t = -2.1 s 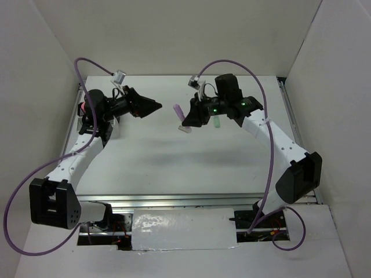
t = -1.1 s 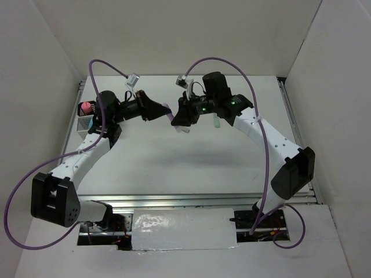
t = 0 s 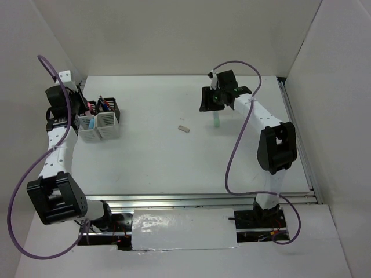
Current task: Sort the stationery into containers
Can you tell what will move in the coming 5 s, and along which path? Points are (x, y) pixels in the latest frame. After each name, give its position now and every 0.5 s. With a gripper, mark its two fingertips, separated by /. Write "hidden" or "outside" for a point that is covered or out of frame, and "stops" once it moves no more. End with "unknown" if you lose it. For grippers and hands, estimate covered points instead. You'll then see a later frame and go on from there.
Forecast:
purple highlighter: (86, 110) (85, 118) (86, 122) (88, 124) (90, 125) (90, 125) hidden (90, 125) stops
green highlighter: (216, 119) (216, 119) (216, 119) (216, 119) (216, 119) (212, 122) (202, 134) (187, 144) hidden hidden hidden
robot's left gripper: (80, 101)/(86, 100) (78, 106)/(83, 105) (79, 110)/(85, 109) (80, 115)/(90, 113) (80, 106)/(95, 104) (82, 91)/(99, 92) (141, 102)/(148, 118) (181, 141)/(176, 157) (190, 150)/(184, 162) (191, 148)/(189, 152) (181, 140)/(181, 145)
robot's right gripper: (201, 110)/(209, 109) (205, 107)/(213, 107) (208, 110)/(216, 110) (211, 110)/(220, 110) (210, 114)/(218, 114) (212, 115)/(216, 115) (194, 120)/(197, 121) (181, 140)/(185, 141) (178, 141)/(182, 142) (178, 141)/(182, 142) (187, 115)/(200, 118)

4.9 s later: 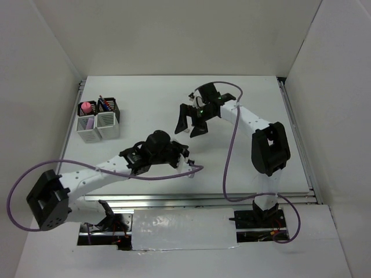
green highlighter: hidden hidden (83, 115) (82, 117) (82, 120) (83, 123) stops
small beige eraser: (184, 129) (184, 129) (184, 129) (184, 129) (184, 129) (184, 129) (184, 129) (181, 130) (170, 135) (163, 139) hidden
robot's left gripper: (188, 147)/(187, 152) (126, 107)/(130, 109) (81, 103)/(85, 103) (71, 100)/(76, 100) (75, 105)/(79, 105) (70, 105)/(85, 105) (77, 93)/(92, 97) (98, 93)/(112, 100) (143, 119)/(147, 135) (154, 132)/(153, 147) (160, 137)/(159, 145)
robot's right gripper: (176, 132)/(190, 136) (197, 111)/(210, 114) (193, 117)/(206, 118) (191, 123)/(204, 122) (188, 126)/(199, 124) (184, 130)/(195, 124) (184, 134)/(192, 128) (185, 132)/(187, 131) (170, 136)/(172, 135) (167, 143)/(168, 142) (166, 146)/(167, 145)

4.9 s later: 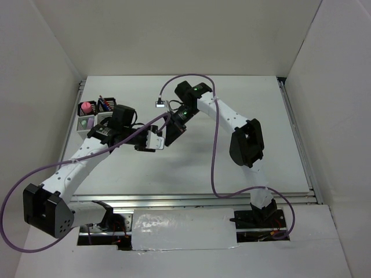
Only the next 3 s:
robot's left gripper: (159, 136)/(158, 147) (160, 140)/(159, 143) (137, 127)/(137, 130) (95, 110)/(95, 113) (99, 112)/(98, 114) (102, 104)/(100, 117) (126, 75)/(139, 92)
robot's right gripper: (166, 145)/(166, 145) (166, 146)/(167, 146) (173, 136)/(178, 135) (180, 135)/(185, 135) (184, 135)/(190, 135) (189, 133)/(194, 133) (224, 112)/(236, 109)

